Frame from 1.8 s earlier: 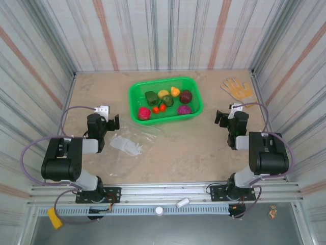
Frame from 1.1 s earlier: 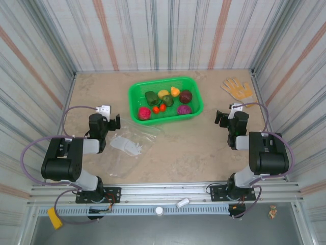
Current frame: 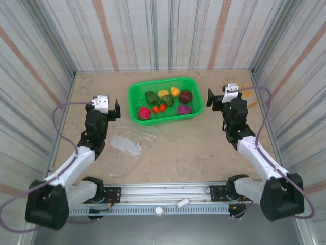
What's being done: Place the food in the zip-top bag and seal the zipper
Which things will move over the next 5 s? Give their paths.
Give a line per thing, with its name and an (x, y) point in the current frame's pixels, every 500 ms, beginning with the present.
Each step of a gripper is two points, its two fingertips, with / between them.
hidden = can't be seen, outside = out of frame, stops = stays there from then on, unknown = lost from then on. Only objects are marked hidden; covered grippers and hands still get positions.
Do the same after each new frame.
clear zip-top bag: (127, 146) (127, 146) (127, 146) (126, 147) (122, 146) (118, 144) (114, 142) (113, 138) (115, 137) (115, 135) (116, 134)
robot's left gripper: (95, 100)/(116, 100) (100, 103)/(121, 105) (107, 131)/(125, 129) (107, 130)/(125, 129) (105, 128)/(123, 126) (107, 130)/(124, 127) (111, 126)/(124, 117) (121, 121)/(131, 111) (118, 117)/(124, 110) (118, 117)/(123, 112) (120, 115)/(122, 112)
robot's right gripper: (210, 90)/(229, 89) (175, 98)/(195, 93) (158, 136)/(170, 130) (156, 131)/(160, 128) (151, 130)/(151, 130) (147, 129)/(147, 129) (143, 125)/(143, 125) (138, 126)/(138, 126) (139, 124)/(139, 124) (140, 122)/(140, 122) (141, 121)/(141, 121)

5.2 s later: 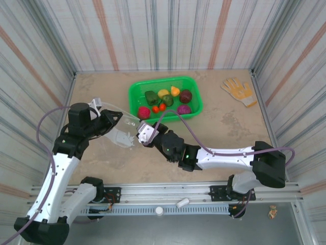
clear zip-top bag: (116, 134) (114, 132) (131, 119) (140, 120) (140, 121) (139, 125) (134, 129) (134, 124) (132, 119) stops
robot's left gripper: (120, 116)/(122, 114) (120, 115)/(120, 115) (131, 109)/(131, 109) (142, 122)/(142, 122) (141, 126)/(141, 126) (142, 128)/(143, 128) (140, 128)/(140, 128) (134, 126)/(140, 125) (131, 126)/(137, 124) (130, 124)/(136, 123) (131, 123)/(140, 122)
robot's right gripper: (141, 121)/(141, 121) (140, 128)/(142, 125) (147, 121)/(152, 114) (146, 127)/(152, 120) (144, 129)/(151, 123) (151, 124)/(155, 121) (148, 118)/(148, 118) (141, 120)/(141, 120) stops

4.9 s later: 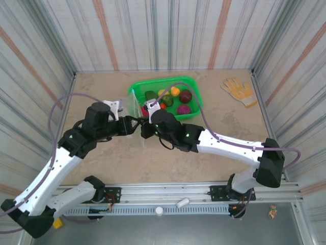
clear zip-top bag: (131, 116) (132, 118) (131, 118) (133, 118) (128, 123) (125, 121) (123, 120) (128, 122) (130, 120) (134, 120) (137, 120)
green plastic basket: (166, 100) (166, 100) (166, 100) (166, 100) (166, 100) (166, 100) (166, 100) (166, 100) (171, 105) (192, 115) (198, 118)
large green bell pepper: (151, 98) (151, 98) (151, 98) (151, 98) (151, 98) (151, 98) (151, 98) (151, 98) (157, 101) (177, 111) (181, 114)
purple cabbage: (184, 110) (184, 110) (184, 110) (184, 110) (184, 110) (184, 110) (184, 110) (184, 110) (187, 117) (208, 129) (215, 131)
dark maroon round fruit: (185, 96) (185, 96) (185, 96) (185, 96) (185, 96) hidden hidden (185, 96) (191, 103) (211, 113) hidden
pinkish-red round fruit: (144, 113) (144, 113) (144, 113) (144, 113) (144, 113) (144, 113) (144, 113) (144, 113) (148, 115) (169, 126) (173, 130)
pair of small tomatoes: (159, 109) (159, 109) (159, 109) (159, 109) hidden hidden (159, 109) (159, 109) (163, 113) (182, 124) (188, 126)
small round green vegetable: (168, 101) (168, 101) (168, 101) (168, 101) (168, 101) (168, 101) (168, 101) (168, 101) (172, 105) (192, 115) hidden
yellow lemon: (164, 94) (164, 94) (164, 94) (164, 94) (164, 94) (164, 94) (164, 94) (164, 94) (169, 98) (188, 108) hidden
orange-yellow pear: (175, 91) (175, 91) (175, 91) (175, 91) (175, 91) (175, 91) (175, 91) (175, 91) (181, 97) (200, 107) hidden
robot's left gripper: (130, 123)/(139, 122) (132, 122)/(137, 121) (135, 121)/(135, 121) (127, 116)/(128, 116) (124, 122)/(124, 122) (118, 116)/(118, 116) (125, 116)/(125, 116) (128, 118)/(128, 118) (128, 118)/(128, 118) (129, 117)/(129, 117) (139, 117)/(139, 117)
robot's right gripper: (139, 120)/(139, 120) (140, 119)/(140, 119) (139, 118)/(139, 118) (148, 115)/(151, 113) (145, 114)/(159, 106) (157, 105)/(174, 96) (177, 96)/(182, 95) (188, 105)/(188, 105) (198, 116)/(198, 116) (229, 128)/(229, 128) (185, 114)/(198, 114)

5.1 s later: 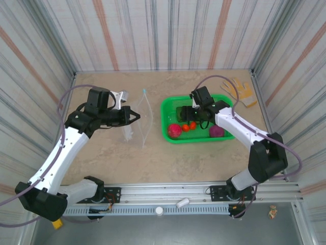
clear zip-top bag: (138, 120) (139, 120) (139, 120) (149, 113) (161, 113) (161, 113) (158, 113) (147, 115) (151, 116) (148, 116) (145, 116)
large green bell pepper: (182, 114) (182, 114) (182, 114) (184, 93) (169, 91) (163, 97) (167, 102) (165, 107) (139, 133) (142, 138) (146, 140)
robot's left gripper: (139, 117)/(139, 117) (140, 117)/(140, 117) (140, 117)/(140, 117) (140, 108)/(141, 108) (153, 108)/(153, 108) (158, 106)/(158, 106) (156, 105)/(156, 105) (152, 103)/(152, 103) (150, 104)/(151, 104) (138, 104)/(138, 104) (136, 106)/(136, 106)
robot's right gripper: (182, 115)/(196, 115) (176, 113)/(190, 113) (178, 116)/(187, 115) (182, 100)/(192, 99) (164, 96)/(173, 94) (155, 104)/(164, 103) (163, 107)/(173, 105) (161, 112)/(173, 109) (154, 115)/(169, 110) (163, 101)/(174, 98) (192, 110)/(204, 111)

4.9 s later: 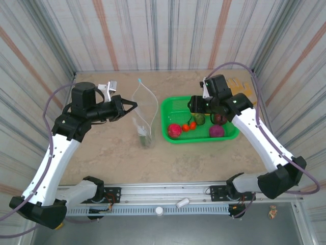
clear zip-top bag: (145, 116) (145, 118) (144, 119) (144, 119) (145, 118) (146, 119) stops
large green bell pepper: (146, 140) (147, 141) (146, 141) (146, 141) (146, 141) (145, 142) (144, 143) (143, 144) (142, 146) stops
purple cabbage: (216, 131) (216, 131) (216, 131) (214, 131) (198, 115) (181, 110) (170, 118) (159, 127) (146, 130) (142, 130) (142, 130)
robot's left gripper: (136, 105)/(136, 105) (136, 111)/(136, 111) (136, 113)/(136, 113) (137, 113)/(137, 113) (137, 113)/(137, 113) (147, 116)/(147, 116) (146, 113)/(146, 113) (145, 109)/(145, 109) (145, 109)/(145, 109) (143, 110)/(143, 110) (140, 110)/(140, 110)
robot's right gripper: (189, 105)/(201, 106) (201, 120)/(216, 123) (206, 127)/(223, 131) (208, 128)/(219, 131) (200, 112)/(211, 115) (159, 96)/(170, 94) (147, 112)/(158, 107) (155, 114)/(170, 108) (152, 115)/(169, 108) (171, 99)/(186, 96) (199, 110)/(216, 113)

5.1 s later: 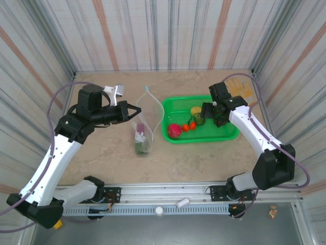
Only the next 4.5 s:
dark maroon round fruit: (220, 118) (220, 118) (220, 118) (215, 112) (201, 97) (157, 97) (151, 110) (152, 122) (149, 131) (148, 132)
robot's right gripper: (204, 113)/(220, 116) (211, 117)/(226, 120) (213, 115)/(227, 119) (210, 110)/(223, 113) (194, 98)/(207, 99) (152, 100)/(163, 96) (146, 112)/(158, 107) (145, 118)/(162, 109) (147, 116)/(163, 108) (169, 94)/(186, 90)

